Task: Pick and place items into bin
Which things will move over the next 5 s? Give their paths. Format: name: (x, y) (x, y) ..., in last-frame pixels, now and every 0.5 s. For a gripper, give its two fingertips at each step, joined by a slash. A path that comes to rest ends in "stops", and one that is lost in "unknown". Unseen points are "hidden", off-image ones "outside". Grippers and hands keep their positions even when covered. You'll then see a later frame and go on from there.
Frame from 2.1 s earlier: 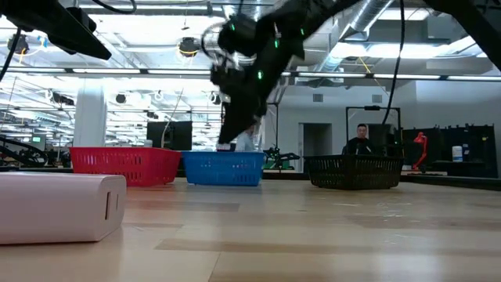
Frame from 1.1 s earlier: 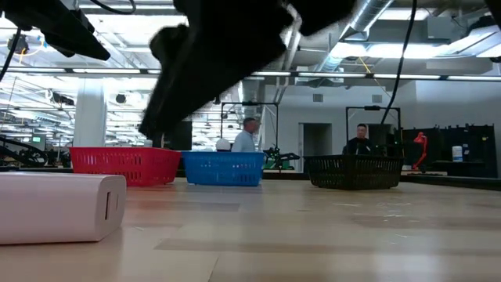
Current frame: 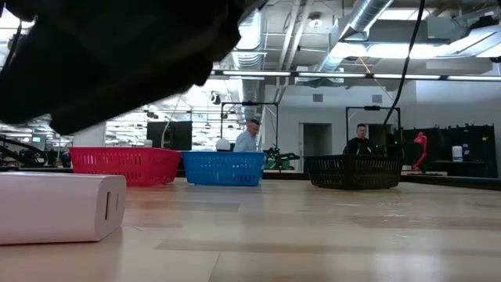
white USB charger: (59, 208) (57, 207) (54, 206) (47, 203) (74, 186) (110, 166) (186, 134) (220, 133) hidden hidden hidden
robot's left gripper: (112, 48)/(101, 32) (112, 49)/(101, 32) (112, 49)/(101, 32) (112, 49)/(101, 33) (112, 49)/(100, 33) (114, 49)/(105, 32) (114, 48)/(105, 32) (119, 47)/(111, 33) (121, 46)/(114, 33) (120, 47)/(112, 34) (78, 71)/(58, 48)
robot's right gripper: (3, 110)/(57, 125) (38, 172)/(83, 171) (38, 216)/(83, 201) (16, 246)/(62, 220) (10, 249)/(47, 227) (86, 191)/(101, 183) (192, 148)/(196, 144) (217, 128)/(222, 128) (216, 134)/(221, 135) (214, 133)/(216, 134) (217, 34)/(217, 41)

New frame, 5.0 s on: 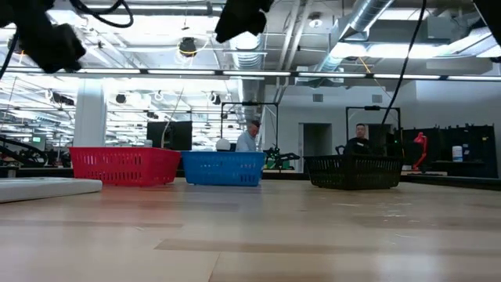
flat white box: (41, 189) (54, 190) (66, 192) (77, 193) (77, 194) (80, 194) (82, 194) (79, 194) (78, 193) (78, 190) (76, 170)
robot's left gripper: (78, 71)/(58, 48) (39, 164)/(34, 164) (86, 184)/(86, 184) (117, 140)/(117, 140) (46, 64)/(46, 64) (27, 152)/(27, 152) (43, 190)/(43, 190) (46, 165)/(46, 165) (52, 155)/(52, 155) (31, 184)/(31, 184) (39, 198)/(39, 198)
robot's right gripper: (217, 34)/(217, 41) (180, 102)/(184, 108) (158, 107)/(164, 114) (152, 110)/(158, 112) (115, 99)/(121, 102) (120, 175)/(124, 175) (138, 187)/(141, 187) (142, 153)/(144, 153) (160, 165)/(162, 162) (175, 174)/(166, 159) (150, 164)/(139, 146)

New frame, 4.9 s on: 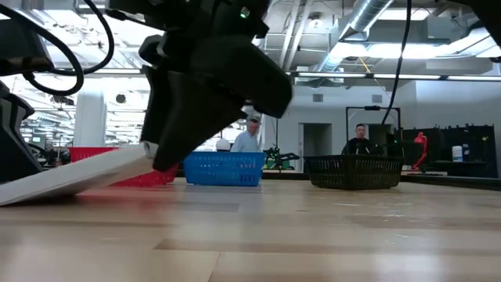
flat white box: (77, 175) (74, 150) (135, 132) (250, 98) (306, 121) (302, 99) (343, 111) (384, 123) (395, 142) (393, 151) (387, 155)
black plastic basket: (354, 172) (354, 172) (354, 172) (354, 172) (369, 172) (371, 172) (371, 172) (371, 172) (385, 172) (391, 172) (391, 172)
robot's left gripper: (39, 197)/(39, 197) (43, 197)/(43, 197) (26, 178)/(26, 178) outside outside outside outside outside outside stops
robot's right gripper: (159, 168)/(145, 149) (102, 134)/(103, 119) (126, 139)/(126, 136) (258, 96)/(259, 93) (310, 117)/(312, 115) (307, 96)/(309, 96) (326, 92)/(329, 92) (388, 110)/(391, 109) (403, 142)/(405, 139) (384, 146)/(391, 139) (357, 130)/(365, 126)

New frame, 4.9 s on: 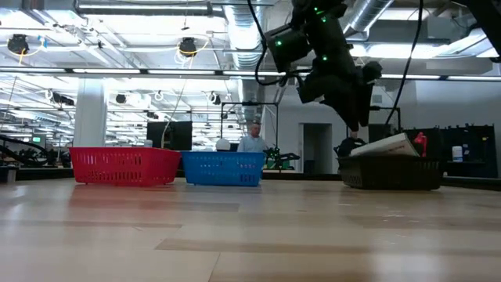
flat white box: (387, 155) (387, 155) (387, 155) (387, 155) (387, 155) (387, 155) (385, 156) (369, 158) stops
black plastic basket: (391, 172) (391, 172) (391, 172) (391, 172) (391, 172) (392, 172) (390, 172) (381, 172) stops
robot's left gripper: outside outside outside outside (3, 103)/(3, 103) (0, 105)/(0, 105) outside (1, 105)/(1, 105) (1, 105)/(1, 105) (112, 90)/(112, 91) (246, 100)/(249, 108)
robot's right gripper: (356, 131)/(365, 127) (373, 118)/(375, 117) (434, 131)/(434, 131) (427, 138)/(428, 138) (376, 149)/(376, 149) (392, 123)/(392, 123) (414, 147)/(414, 147) (366, 150)/(366, 150) (351, 136)/(351, 136) (336, 67)/(336, 67) (360, 3)/(360, 3)

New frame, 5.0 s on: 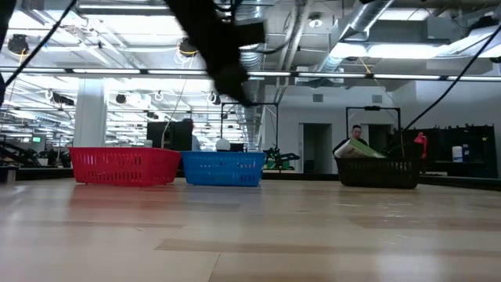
flat white box: (366, 158) (366, 158) (366, 158) (366, 158) (366, 158) (354, 158) (343, 157) (333, 156) (329, 155) (325, 153) (329, 145)
black plastic basket: (378, 172) (378, 172) (378, 172) (378, 172) (378, 172) (366, 172) (355, 172) (344, 172) (335, 172) (326, 172) (321, 172)
robot's left gripper: (246, 100)/(249, 108) (308, 91)/(310, 95) (319, 102)/(323, 106) (314, 116)/(318, 118) (316, 113)/(319, 115) (314, 117)/(317, 119) (312, 121)/(314, 123) (305, 127)/(307, 131) (304, 132)/(303, 138) (305, 148)/(301, 158) (307, 142)/(306, 145)
robot's right gripper: (360, 3)/(360, 3) (379, 6)/(379, 6) (424, 82)/(424, 82) (416, 106)/(416, 106) (413, 128)/(413, 128) (399, 153)/(399, 153) (413, 179)/(413, 179) (371, 176)/(371, 176) (352, 179)/(352, 179) (345, 179)/(345, 179) (344, 179)/(344, 179)

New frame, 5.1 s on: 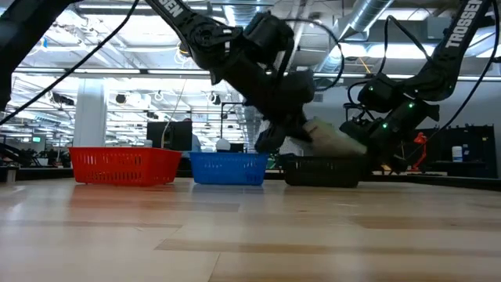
flat white box: (332, 142) (315, 143) (298, 128) (292, 113) (297, 116) (293, 139) (290, 155) (292, 157) (298, 162) stops
black plastic basket: (322, 172) (310, 166) (308, 170) (308, 170) (308, 170) (308, 170) (299, 169) stops
robot's left gripper: (311, 137)/(310, 139) (298, 133)/(297, 135) (285, 120)/(284, 122) (278, 106)/(278, 107) (290, 113)/(290, 114) (289, 126)/(289, 128) (280, 140)/(280, 143) (285, 134)/(284, 141) (308, 118)/(307, 127) (311, 94)/(313, 102) (263, 87)/(263, 95)
robot's right gripper: (345, 179)/(345, 179) (338, 163)/(338, 163) (343, 166)/(343, 166) (343, 168)/(343, 168) (350, 176)/(350, 176) (350, 175)/(350, 175) (350, 175)/(350, 175) (345, 171)/(345, 171) (339, 168)/(339, 168) (311, 132)/(311, 132) (311, 156)/(311, 156)

